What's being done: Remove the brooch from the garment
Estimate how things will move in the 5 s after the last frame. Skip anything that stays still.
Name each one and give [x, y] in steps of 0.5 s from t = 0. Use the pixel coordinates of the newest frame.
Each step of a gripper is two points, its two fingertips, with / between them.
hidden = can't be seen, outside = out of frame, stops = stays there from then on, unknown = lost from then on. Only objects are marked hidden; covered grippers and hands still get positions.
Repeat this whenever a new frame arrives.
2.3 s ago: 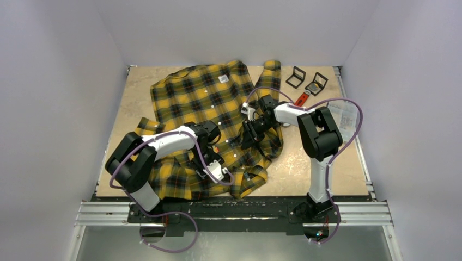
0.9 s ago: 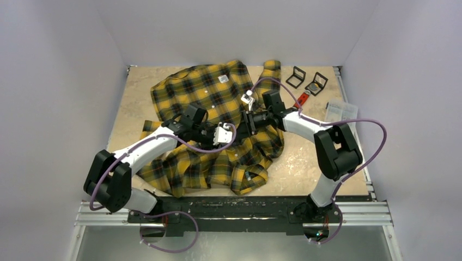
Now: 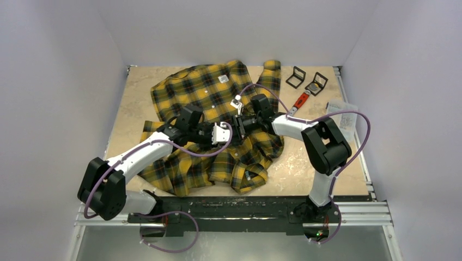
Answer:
round brooch: hidden hidden hidden [218, 139] hidden [211, 154] [211, 155] [211, 158] [210, 156] [208, 153] [207, 150]
robot's left gripper: [221, 137]/[221, 146] [220, 137]/[220, 146] [220, 137]/[220, 146] [206, 125]/[213, 141] [184, 133]/[199, 132] [197, 151]/[203, 144] [202, 155]/[205, 151] [206, 155]/[207, 153] [203, 154]/[208, 147] [185, 132]/[195, 136] [195, 147]/[198, 162]
robot's right gripper: [222, 143]/[224, 143] [222, 142]/[223, 142] [222, 141]/[222, 141] [223, 139]/[223, 139] [218, 147]/[218, 147] [216, 159]/[216, 159] [216, 157]/[216, 156] [216, 159]/[216, 159] [213, 159]/[213, 158] [212, 149]/[212, 149] [212, 150]/[212, 150]

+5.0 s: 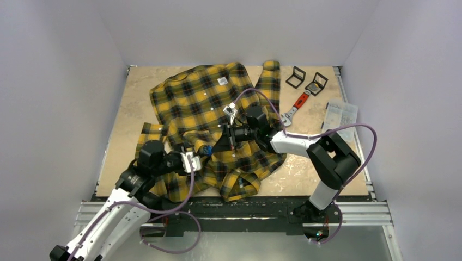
robot's left gripper: [194, 146]/[198, 161] [207, 151]/[207, 159] [208, 152]/[208, 155] [209, 151]/[209, 152] [209, 151]/[209, 151] [211, 149]/[211, 149] [212, 151]/[212, 151] [212, 152]/[212, 152] [194, 131]/[201, 145] [191, 136]/[202, 141] [204, 145]/[212, 147]
robot's right gripper: [212, 150]/[212, 150] [211, 154]/[211, 154] [212, 153]/[212, 153] [219, 146]/[221, 145] [228, 145]/[231, 138] [224, 150]/[227, 142] [218, 155]/[218, 149] [216, 152]/[216, 152] stops

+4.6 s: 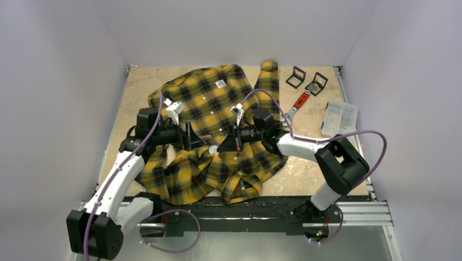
robot's left gripper: [195, 140]/[206, 143] [205, 146]/[212, 147] [209, 148]/[212, 149] [209, 148]/[213, 149] [210, 148]/[213, 149] [211, 149]/[213, 149] [211, 149]/[213, 149] [210, 148]/[215, 148] [206, 145]/[211, 145] [209, 147]/[214, 149] [210, 147]/[213, 148]

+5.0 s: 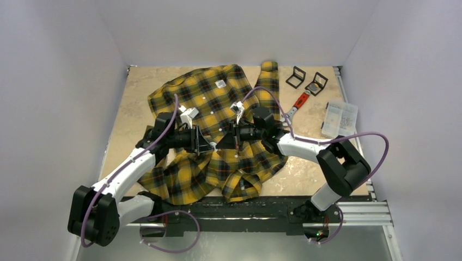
round brooch: [213, 146] [213, 147] [212, 149] [212, 152] [215, 150] [218, 145] [220, 140] stops
robot's left gripper: [210, 147]/[213, 148] [208, 147]/[214, 148] [199, 143]/[207, 143] [198, 144]/[206, 144] [197, 146]/[206, 145] [191, 135]/[202, 138] [202, 132]/[206, 139] [212, 139]/[215, 142] [216, 138]/[217, 140] stops
robot's right gripper: [216, 147]/[216, 146] [215, 147]/[216, 147] [217, 148]/[217, 148] [216, 153]/[216, 153] [220, 150]/[220, 149] [226, 128]/[226, 128] [224, 139]/[224, 139] stops

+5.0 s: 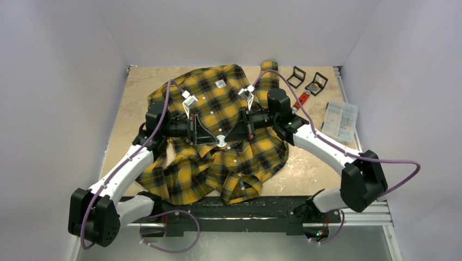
round brooch: [221, 141] [222, 133] stops

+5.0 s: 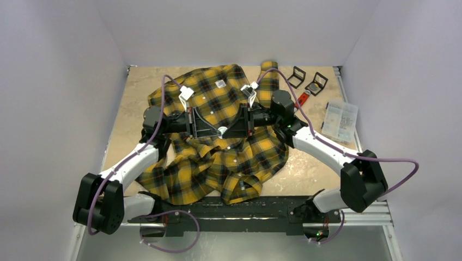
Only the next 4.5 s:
round brooch: [222, 133] [222, 133] [222, 133] [222, 133] [221, 130] [221, 126] [220, 124] stops
robot's left gripper: [221, 132]/[221, 132] [221, 132]/[221, 132] [221, 133]/[221, 133] [220, 132]/[220, 132] [219, 128]/[219, 128] [219, 126]/[219, 126] [218, 122]/[218, 122] stops
robot's right gripper: [222, 135]/[222, 133] [223, 134]/[223, 132] [222, 133]/[222, 133] [222, 133]/[222, 132] [224, 130]/[224, 128] [223, 126]/[223, 124] [223, 124]/[222, 121] stops

